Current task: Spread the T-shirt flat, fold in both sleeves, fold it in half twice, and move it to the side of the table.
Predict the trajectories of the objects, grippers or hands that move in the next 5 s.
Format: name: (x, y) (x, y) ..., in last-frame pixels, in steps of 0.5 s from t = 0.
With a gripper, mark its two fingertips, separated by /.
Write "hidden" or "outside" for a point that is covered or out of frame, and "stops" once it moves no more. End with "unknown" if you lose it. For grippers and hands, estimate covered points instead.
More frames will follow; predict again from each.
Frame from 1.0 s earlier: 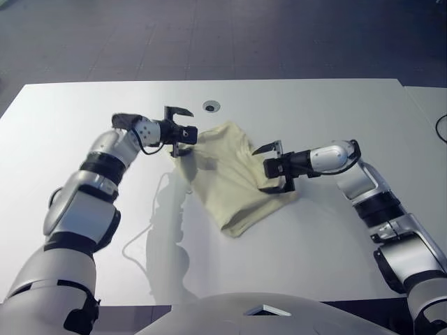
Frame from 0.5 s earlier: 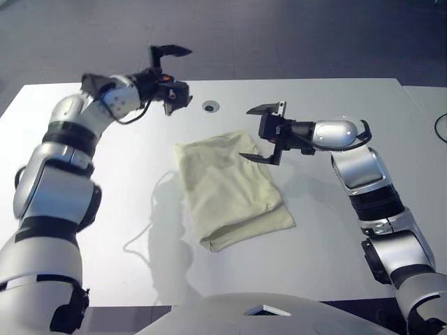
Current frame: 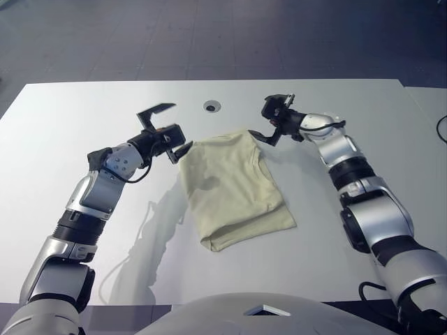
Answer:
pale yellow T-shirt: (232, 188) (235, 185) (238, 181) (242, 177) (241, 178) (241, 179) (239, 179) (238, 179) (236, 182) (236, 193) (241, 203)
left gripper: (176, 105)/(193, 142) (180, 137)/(193, 177) (183, 169)/(194, 213) (187, 202)/(194, 248) (202, 197)/(204, 235) (214, 196)/(212, 224) (214, 206)/(212, 219) (211, 214)/(211, 221) (210, 216)/(210, 223) (206, 227)/(206, 233) (206, 228)/(205, 237)
right gripper: (265, 99)/(248, 130) (277, 128)/(263, 162) (289, 158)/(278, 194) (302, 187)/(293, 227) (289, 190)/(290, 227) (276, 189)/(285, 224) (268, 179)/(279, 211) (270, 185)/(279, 209) (273, 200)/(279, 210) (275, 214)/(280, 221) (282, 218)/(287, 227)

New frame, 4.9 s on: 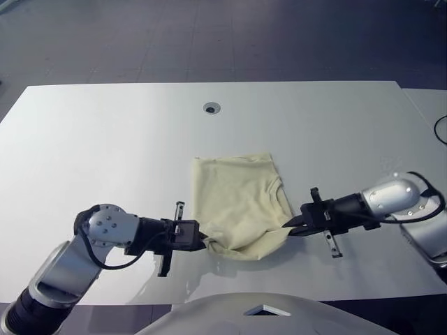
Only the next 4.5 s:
pale yellow T-shirt: (241, 207) (242, 188) (240, 184) (238, 179) (238, 173) (237, 168) (238, 162) (245, 157) (276, 150) (342, 140)
left gripper: (208, 237)/(206, 246) (200, 192)/(200, 202) (199, 169)/(202, 180) (195, 147)/(203, 158) (180, 130)/(196, 139) (166, 113)/(190, 121) (152, 98)/(184, 104) (145, 87)/(183, 90) (133, 81)/(177, 82) (115, 82)/(164, 80)
right gripper: (281, 226)/(287, 234) (286, 187)/(286, 200) (280, 172)/(276, 183) (272, 157)/(264, 168) (255, 144)/(248, 160) (238, 131)/(231, 151) (229, 123)/(221, 146) (251, 132)/(238, 156) (296, 134)/(273, 152) (376, 124)/(336, 126)

